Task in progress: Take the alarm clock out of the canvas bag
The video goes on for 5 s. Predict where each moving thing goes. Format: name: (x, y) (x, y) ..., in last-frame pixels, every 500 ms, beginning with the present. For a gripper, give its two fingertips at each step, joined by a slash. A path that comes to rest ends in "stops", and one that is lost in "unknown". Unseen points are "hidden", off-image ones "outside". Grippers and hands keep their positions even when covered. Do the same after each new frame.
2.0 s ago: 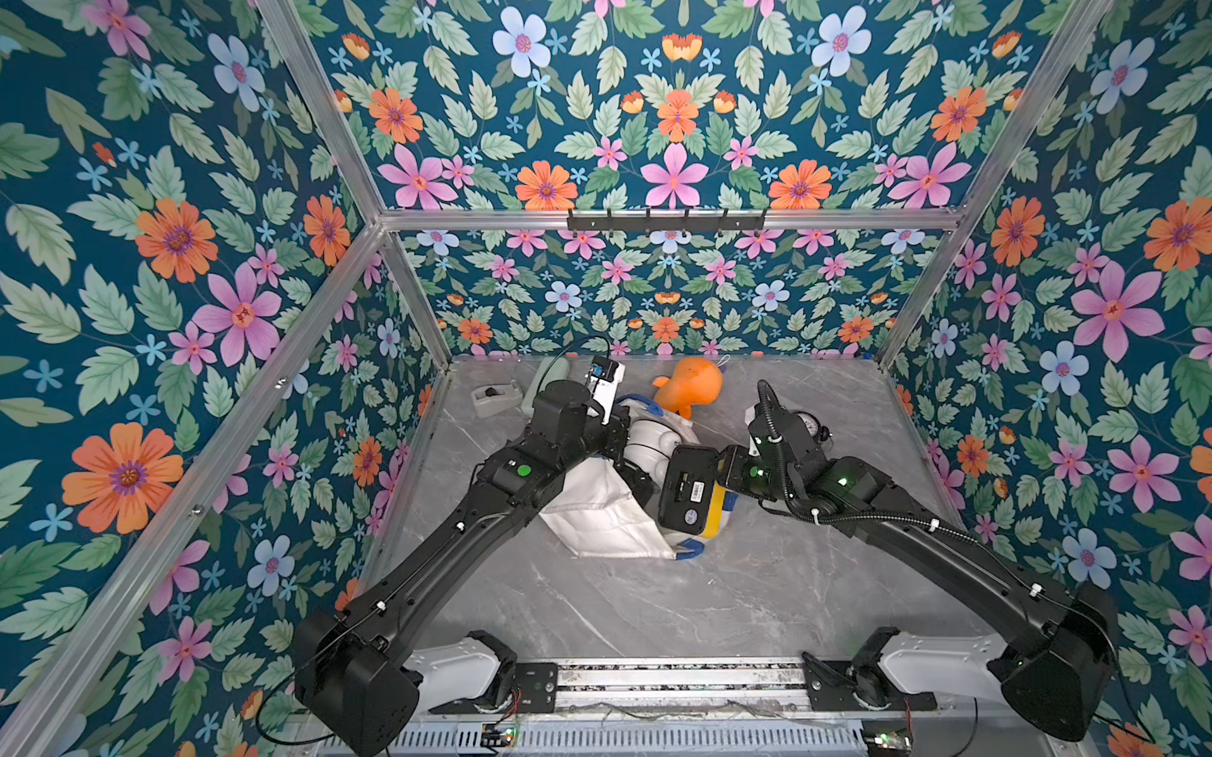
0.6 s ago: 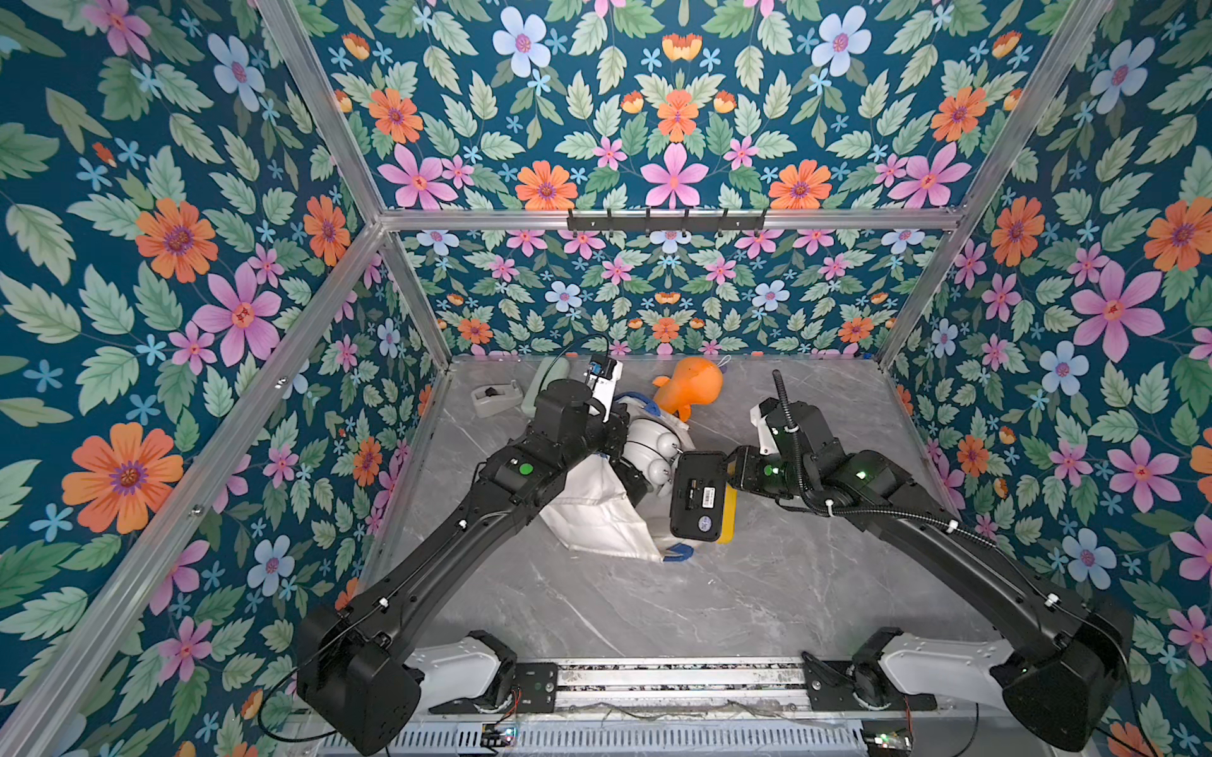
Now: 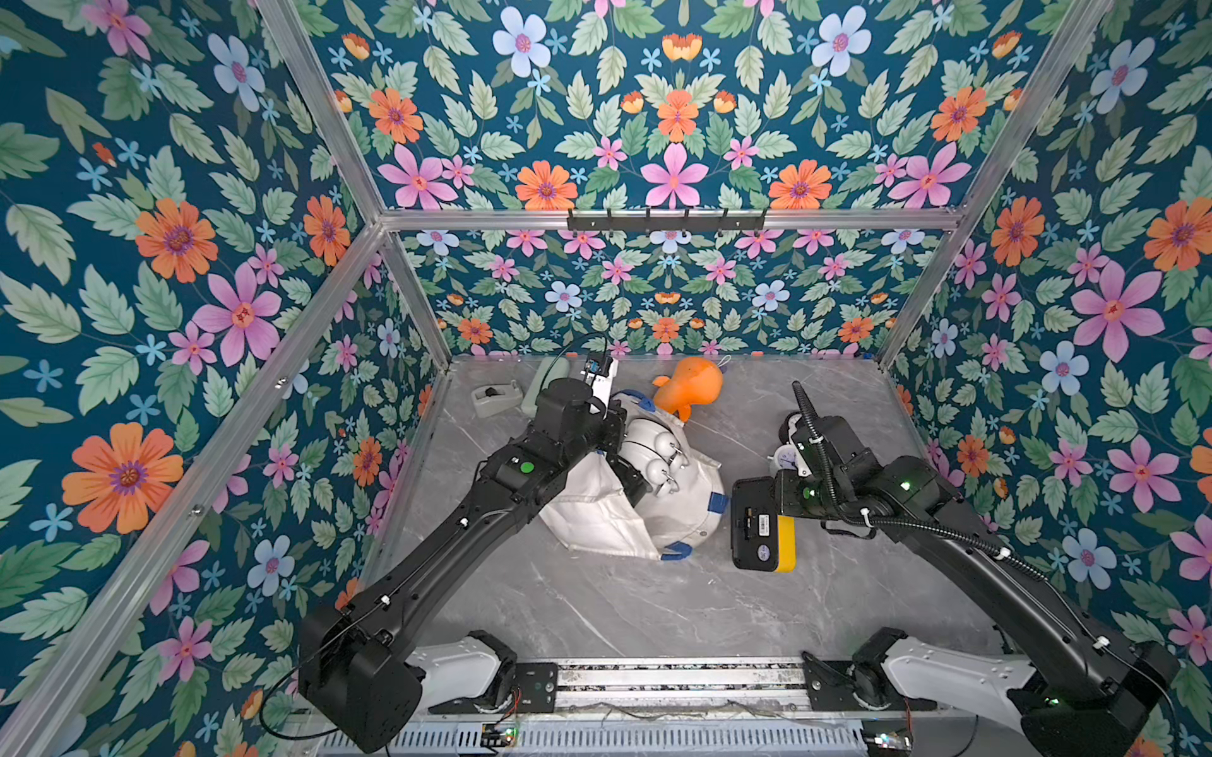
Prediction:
yellow rectangular alarm clock: (763, 524) (820, 532) (837, 537) (834, 547) (827, 550) stops
robot's right gripper: (769, 493)/(788, 495) (814, 498)/(836, 497) (829, 503)/(849, 500) (824, 516)/(842, 511) (815, 520)/(839, 514) (800, 516)/(825, 511) (794, 518)/(821, 512) (786, 520)/(815, 514) (778, 497)/(810, 495) (757, 455)/(788, 455) (701, 469)/(719, 458)

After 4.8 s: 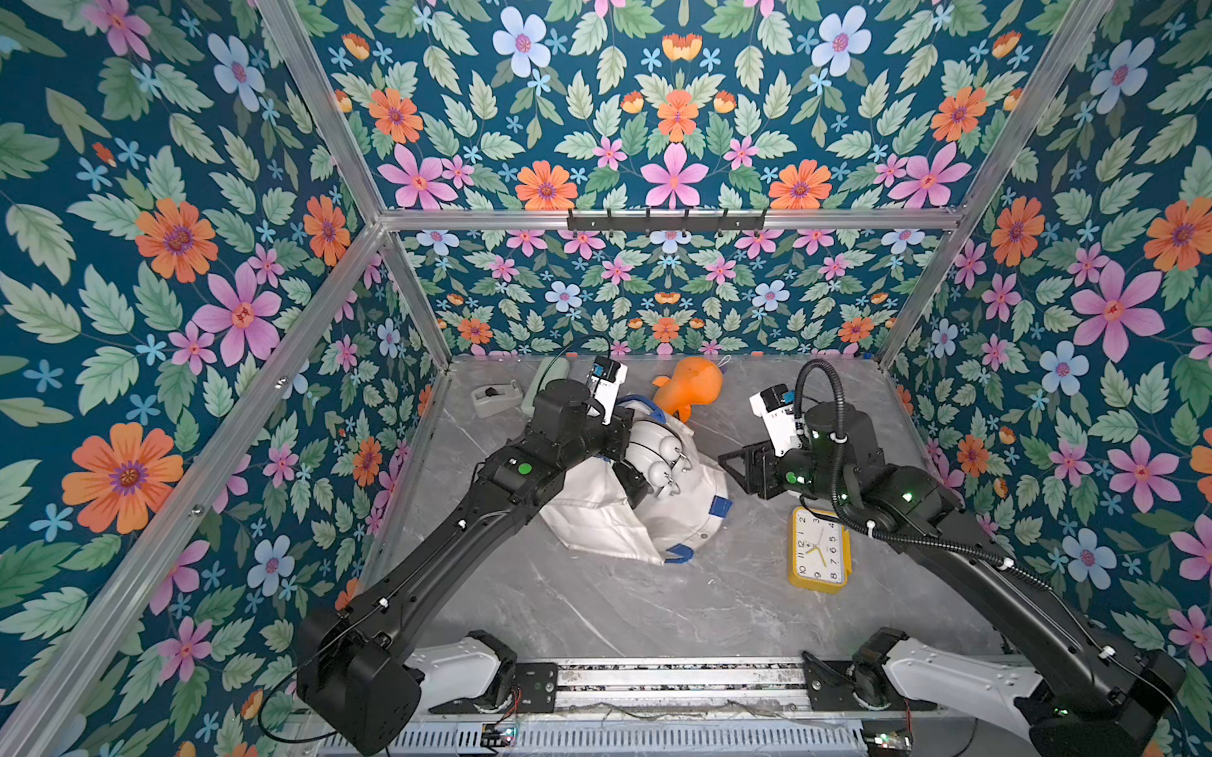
white twin-bell alarm clock: (653, 462) (659, 471) (659, 473) (659, 473) (659, 473) (658, 472) (657, 471) (655, 471) (656, 474) (664, 495) (673, 516)
white twin-bell alarm clock: (663, 441) (670, 450) (670, 450) (670, 452) (670, 452) (670, 451) (670, 450) (669, 449) (668, 451) (663, 460) (658, 468)
robot's right gripper: (720, 459)/(742, 451) (679, 494)/(694, 481) (646, 520)/(662, 502) (656, 531)/(671, 514) (664, 517)/(681, 502) (674, 508)/(692, 494) (676, 501)/(693, 489) (672, 500)/(680, 494) (677, 501)/(678, 500) stops

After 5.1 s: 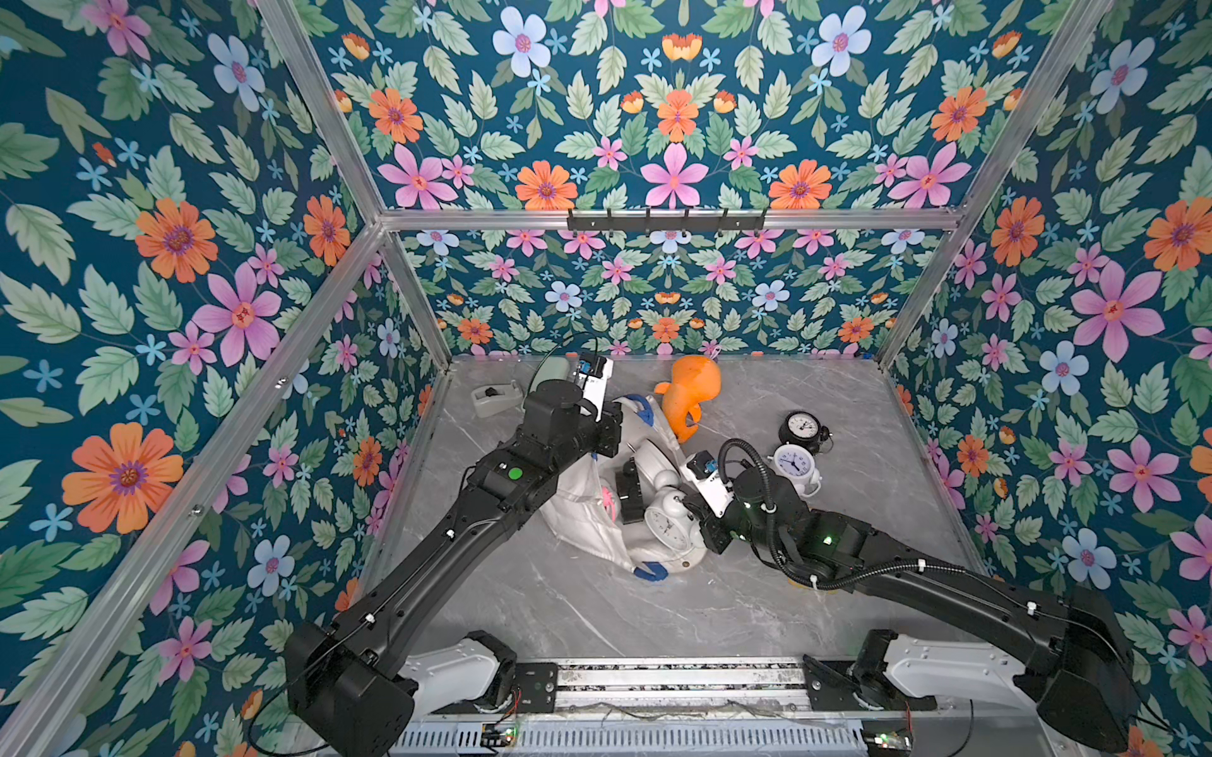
white twin-bell alarm clock: (674, 519) (672, 519) (671, 515) (670, 515) (672, 516) (672, 515) (740, 456) (752, 431) (740, 423) (735, 420) (726, 419)
robot's right gripper: (684, 502)/(684, 501) (673, 503)/(674, 502) (676, 510)/(682, 504) (684, 519)/(690, 513) (683, 511)/(684, 510) (692, 501)/(693, 499) (753, 453)/(754, 452) (775, 418)/(776, 418) (757, 407)/(758, 408) stops

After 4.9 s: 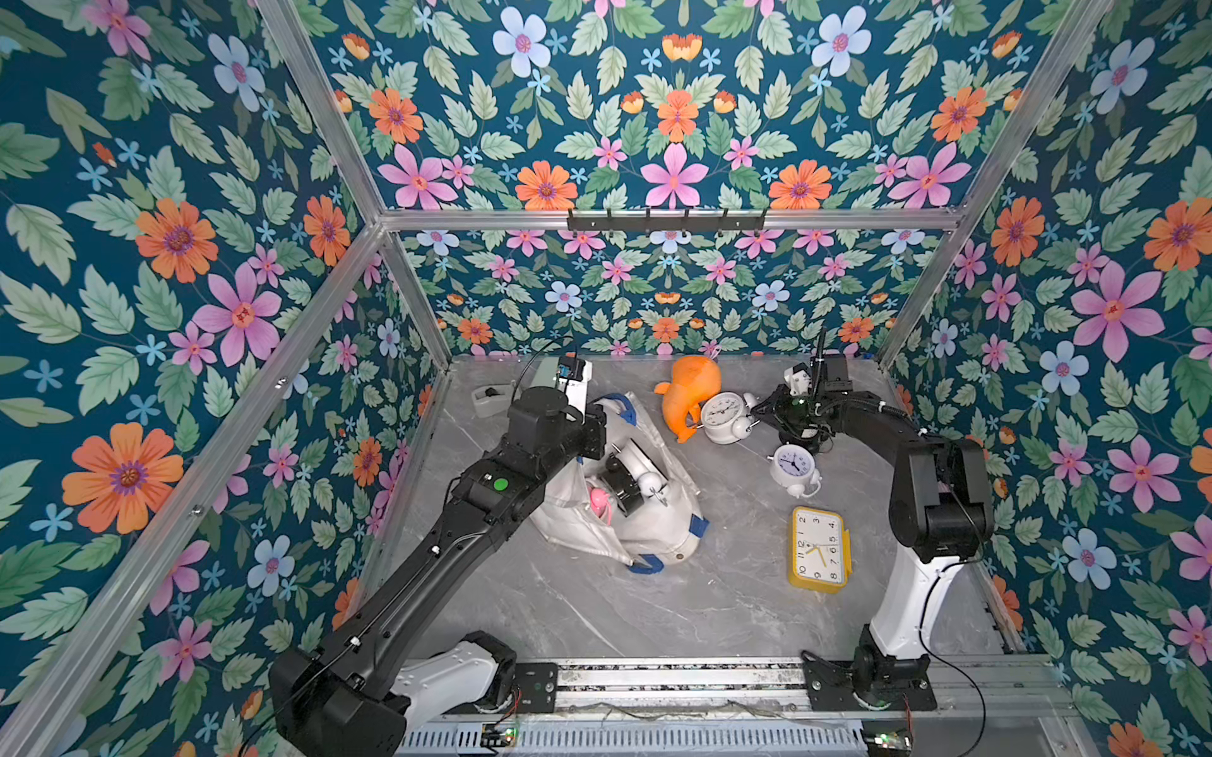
robot's right gripper: (754, 409)/(757, 412) (752, 412)/(757, 417) (751, 414)/(755, 418) (752, 417)/(756, 422) (763, 411)/(767, 416) (750, 406)/(753, 410) (708, 445)/(710, 444) (669, 504)/(675, 496) (647, 517)/(654, 508) (648, 519)/(661, 508) (656, 504)/(669, 493)

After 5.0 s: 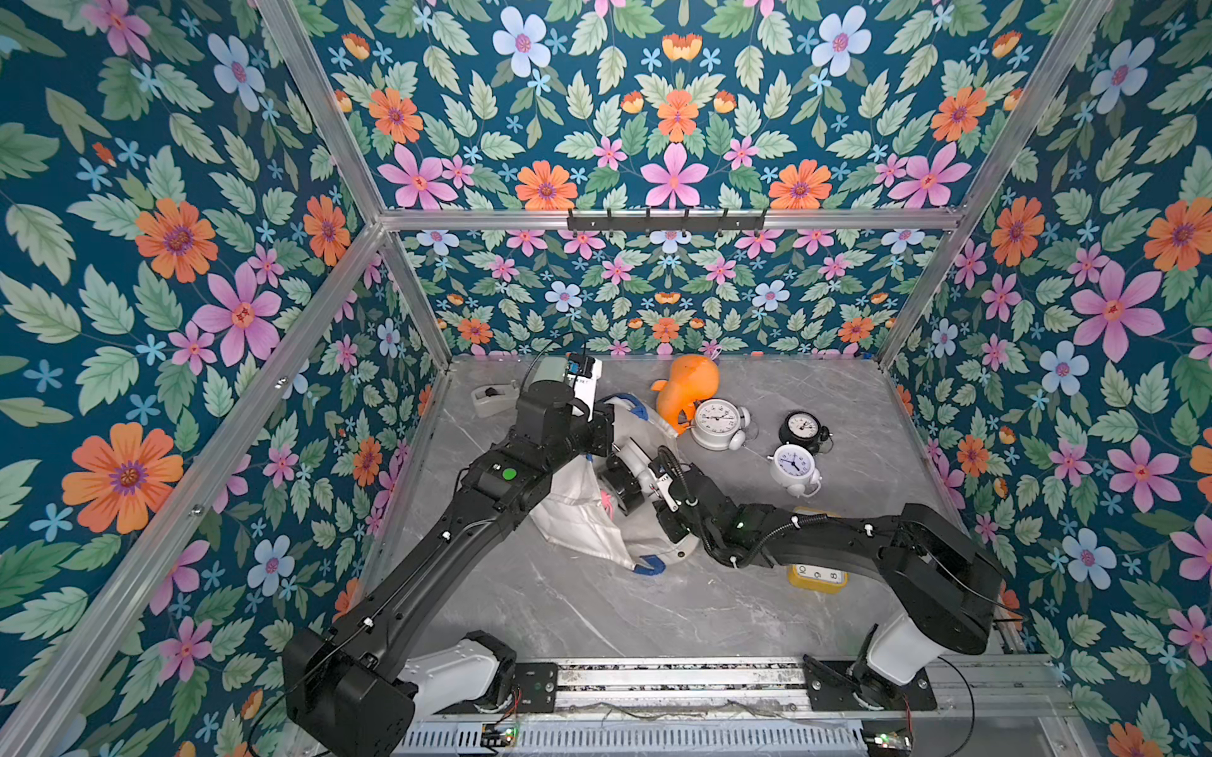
white twin-bell alarm clock: (642, 467) (642, 465) (642, 464) (643, 462) (644, 466) (651, 473) (661, 480) (687, 474) (724, 461) (749, 462) (750, 477)
robot's right gripper: (656, 504)/(669, 493) (653, 496)/(665, 486) (657, 488)/(658, 487) (656, 482)/(658, 482) (661, 486)/(662, 485) (674, 497)/(675, 497) (687, 496)/(688, 495) (714, 497)/(715, 496) (748, 477)/(749, 476) (787, 460)/(788, 460) (772, 475)/(773, 476)

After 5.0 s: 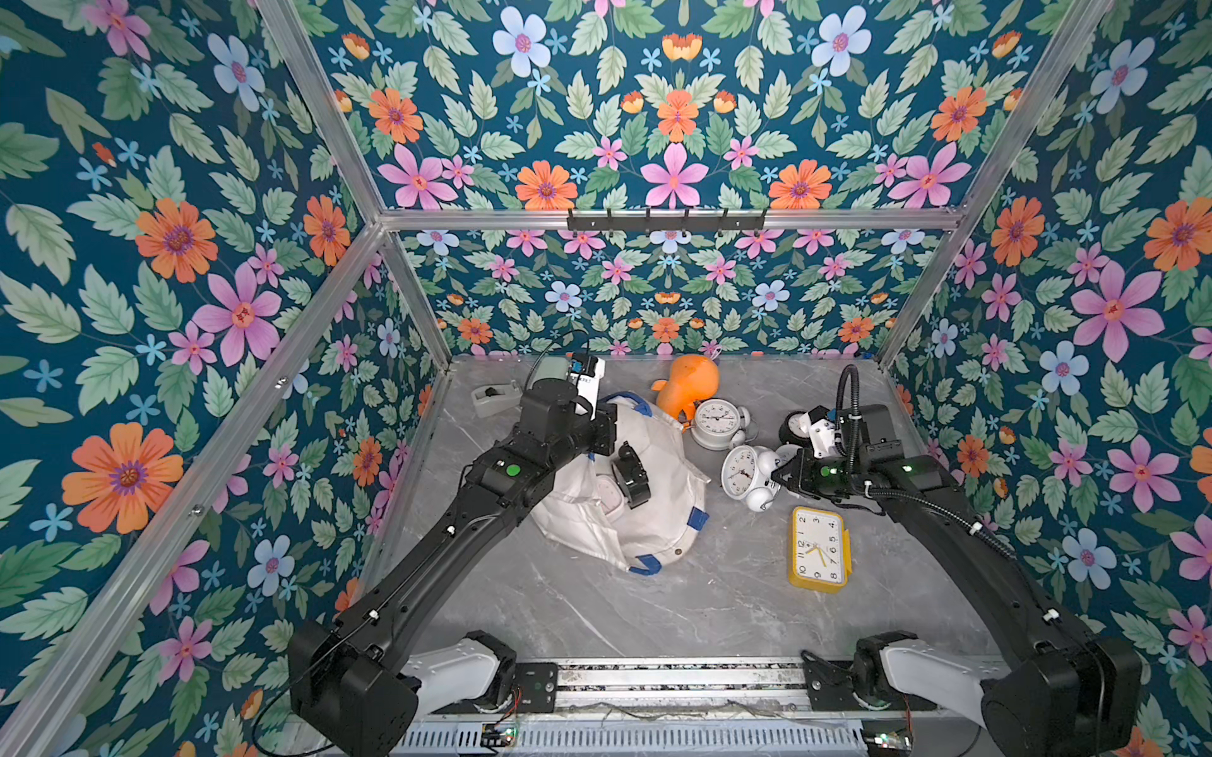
robot's right gripper: (772, 475)/(773, 476) (764, 480)/(764, 480) (770, 485)/(770, 486) (772, 492)/(773, 493) (783, 495)/(784, 495) (795, 493)/(798, 497) (798, 472)/(810, 485) (777, 435)/(789, 442) (706, 468)/(717, 460) (649, 496)/(663, 486) (635, 479)/(651, 471)

